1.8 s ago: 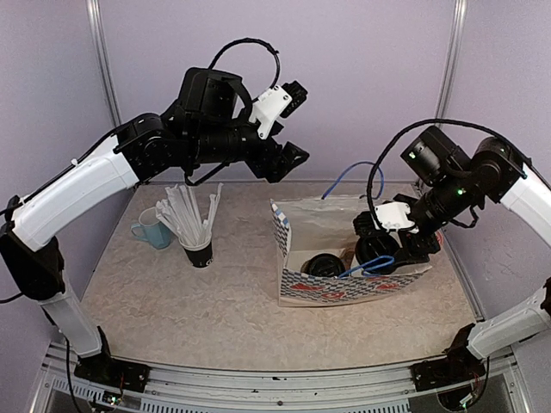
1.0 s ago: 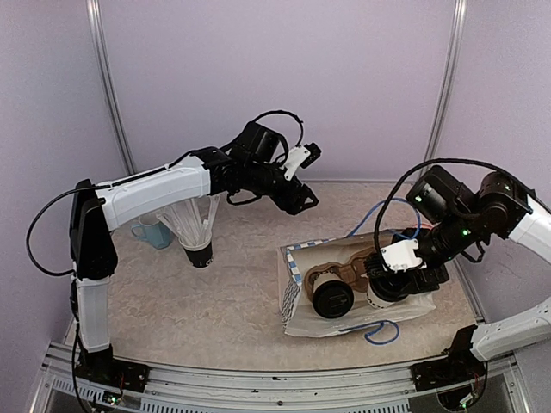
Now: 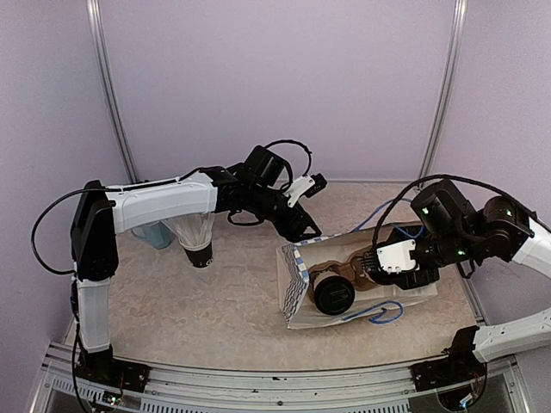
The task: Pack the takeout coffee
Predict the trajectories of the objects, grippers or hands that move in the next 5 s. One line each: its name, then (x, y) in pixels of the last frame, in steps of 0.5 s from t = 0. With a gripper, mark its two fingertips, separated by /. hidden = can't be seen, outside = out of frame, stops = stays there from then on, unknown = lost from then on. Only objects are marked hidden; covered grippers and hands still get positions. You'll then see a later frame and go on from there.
blue checkered paper bag: (351, 276) (353, 283) (353, 285) (351, 278) (349, 271) (344, 269) (337, 256) (336, 258) (336, 260) (337, 261) (339, 269)
white coffee cup with black lid: (381, 267) (379, 265) (372, 262) (369, 261) (366, 259) (362, 257) (356, 256) (353, 261) (351, 263) (350, 264) (348, 268)
white coffee cup with black lid: (332, 293) (338, 293) (339, 294) (337, 291) (335, 289) (333, 285) (328, 279) (326, 285) (325, 289) (325, 289) (328, 296)
robot's left gripper: (307, 220)/(319, 235) (311, 224)/(322, 239) (314, 231)/(324, 246) (312, 230)/(323, 245) (309, 231)/(319, 245) (308, 238)/(318, 251) (298, 233)/(309, 244) (287, 228)/(299, 239) (285, 228)/(297, 239) (284, 227)/(296, 238) (280, 211)/(293, 223)
robot's right gripper: (390, 279)/(386, 247) (387, 280)/(384, 249) (380, 274)/(377, 244) (378, 276)/(375, 246) (375, 278)/(372, 248) (372, 269)/(370, 240) (362, 259)/(360, 233) (360, 263)/(357, 239) (359, 267)/(357, 244) (357, 268)/(355, 245) (357, 260)/(353, 228)

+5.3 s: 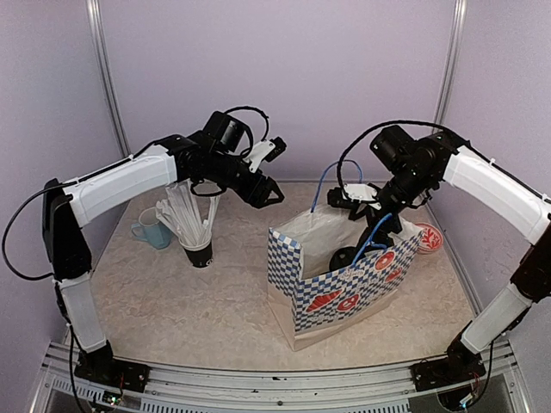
paper-wrapped straw: (197, 221) (197, 221) (197, 221) (197, 221) (197, 221) (196, 212) (213, 178) (251, 166) (303, 194) (339, 230) (349, 247)
robot's left gripper: (267, 187)/(283, 200) (225, 161)/(245, 171) (198, 185)/(216, 192) (194, 216)/(212, 224) (204, 224)/(210, 227) (202, 204)/(202, 204) (198, 139)/(199, 140) (216, 111)/(216, 111) (288, 161)/(288, 161) (346, 195)/(350, 199) (296, 171)/(312, 181)
robot's right gripper: (356, 252)/(352, 220) (369, 218)/(365, 183) (406, 188)/(413, 168) (407, 181)/(413, 167) (407, 183)/(414, 168) (407, 183)/(414, 168) (407, 183)/(414, 168) (407, 183)/(414, 168) (406, 185)/(414, 170) stops

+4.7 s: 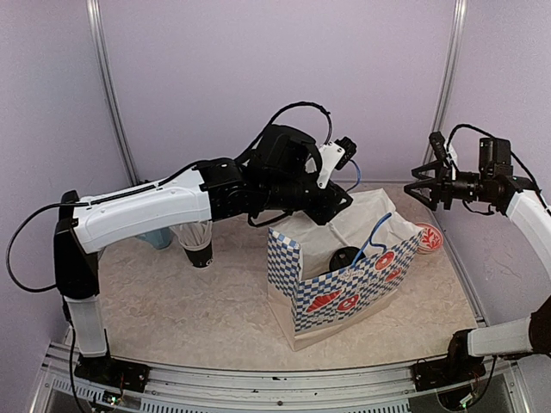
paper-wrapped straw: (344, 244) (353, 250) stops
paper-wrapped straw: (184, 226) (184, 226) (184, 226) (184, 226) (184, 224) (206, 189) (257, 161) (321, 178) (346, 235) (350, 251) (350, 254)
robot's left gripper: (340, 193)/(351, 202) (235, 160)/(251, 166) (176, 220)/(191, 223) (180, 228)/(188, 230) (182, 215)/(182, 215) (173, 153)/(173, 153) (208, 115)/(208, 115) (293, 143)/(293, 143) (326, 195)/(344, 206) (298, 170)/(322, 184) (295, 200)/(312, 210)

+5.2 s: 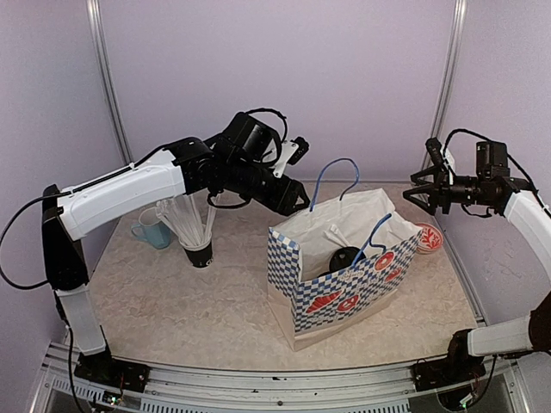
blue checkered paper bag: (339, 268) (339, 267) (336, 261) (340, 263) (354, 279) (365, 293) (356, 281) (350, 272) (347, 270) (341, 264) (343, 255)
white coffee cup with black lid: (345, 269) (345, 269) (343, 263) (346, 261) (361, 272) (375, 286) (373, 285) (368, 281) (366, 279) (362, 277) (360, 270)
white coffee cup with black lid: (327, 295) (327, 295) (325, 289) (329, 289) (340, 301) (346, 310) (341, 301) (336, 295) (334, 294) (328, 289) (325, 281)
paper-wrapped straw: (355, 251) (355, 251) (352, 246) (351, 246) (355, 259) (358, 268) (352, 268) (347, 267) (345, 267) (341, 265) (341, 256)
paper-wrapped straw: (350, 254) (350, 254) (348, 249) (354, 250) (375, 265) (395, 281) (389, 276) (382, 271) (380, 270) (375, 268) (373, 261)
robot's left gripper: (290, 195)/(308, 204) (301, 197)/(319, 208) (309, 212)/(310, 212) (330, 232)/(330, 233) (342, 246)/(343, 246) (351, 262)/(352, 263) (344, 246)/(344, 247) (331, 229)/(331, 230) (327, 225)/(328, 225) (321, 217)/(321, 218) (321, 206)/(322, 207)
robot's right gripper: (404, 194)/(412, 179) (404, 194)/(412, 179) (404, 195)/(412, 179) (404, 196)/(412, 181) (408, 191)/(417, 175) (408, 192)/(419, 177) (408, 194)/(419, 179) (418, 175)/(422, 156) (410, 211)/(408, 188) (404, 213)/(402, 191) (375, 239)/(370, 220)

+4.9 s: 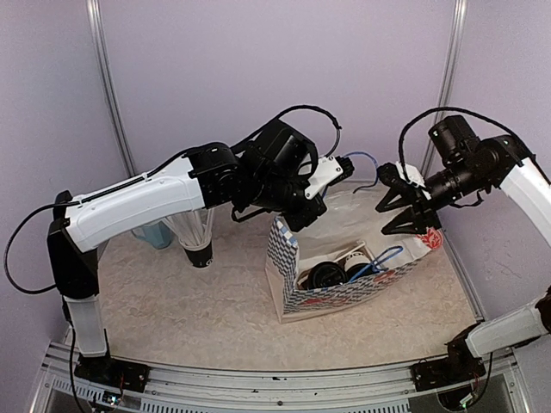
blue checkered paper bag: (343, 256) (344, 258) (345, 262) (346, 266) (346, 267) (346, 267) (346, 269) (345, 267) (343, 265) stops
paper-wrapped straw: (341, 258) (340, 257) (339, 258) (338, 259) (337, 259) (337, 259) (337, 257) (335, 254) (332, 252) stops
paper-wrapped straw: (374, 262) (374, 262) (375, 264) (376, 265) (376, 265) (375, 264) (372, 260) (370, 257) (367, 253) stops
robot's left gripper: (321, 207)/(322, 208) (318, 181)/(332, 201) (273, 140)/(294, 157) (290, 179)/(306, 193) (301, 203)/(315, 216) (308, 218)/(318, 229) (313, 226)/(319, 237) (313, 228)/(319, 239) stops
robot's right gripper: (383, 231)/(378, 210) (372, 252)/(366, 233) (379, 280)/(368, 257) (382, 295)/(369, 268) (382, 304)/(370, 275) (374, 304)/(364, 271) (370, 302)/(365, 272) (366, 293)/(363, 272) (362, 279)/(361, 271) (362, 268)/(362, 267) (368, 288)/(364, 263)

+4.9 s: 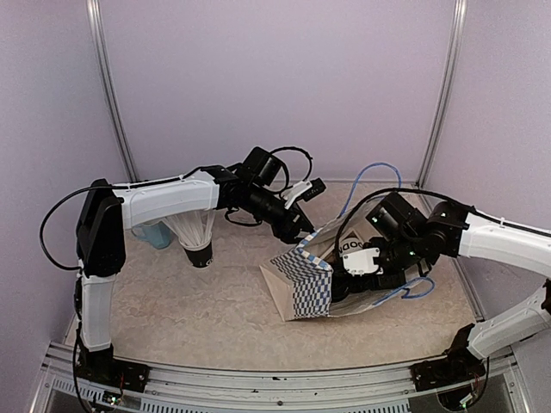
blue checkered paper bag: (343, 262) (343, 265) (343, 268) (341, 264) (334, 262) (313, 249) stops
white coffee cup with black lid: (356, 264) (355, 265) (355, 265) (354, 262) (357, 247) (339, 211) (352, 155) (395, 198) (408, 251) (404, 274) (405, 275)
white coffee cup with black lid: (328, 283) (329, 284) (330, 286) (328, 283) (331, 283) (314, 270) stops
brown cardboard cup carrier: (334, 271) hidden hidden hidden (327, 273) (319, 269) stops
paper-wrapped straw: (331, 250) hidden hidden hidden hidden hidden (313, 252) stops
paper-wrapped straw: (366, 251) (367, 252) (368, 252) (366, 250) hidden hidden (331, 249) stops
robot's left gripper: (312, 231)/(318, 242) (312, 240)/(317, 251) (311, 243)/(317, 253) (310, 242)/(315, 253) (302, 237)/(309, 248) (278, 202)/(290, 214) (240, 143)/(259, 152) (255, 143)/(277, 156) (256, 153)/(279, 166) (259, 158)/(281, 171) (260, 163)/(281, 177)
robot's right gripper: (367, 285)/(364, 262) (368, 293)/(364, 265) (363, 280)/(361, 264) (362, 270)/(361, 263) (365, 253)/(364, 246) (348, 206)/(348, 199) (354, 148)/(355, 143) (421, 174)/(423, 173) (420, 245)/(422, 245) (415, 260)/(417, 261) (419, 239)/(426, 228)

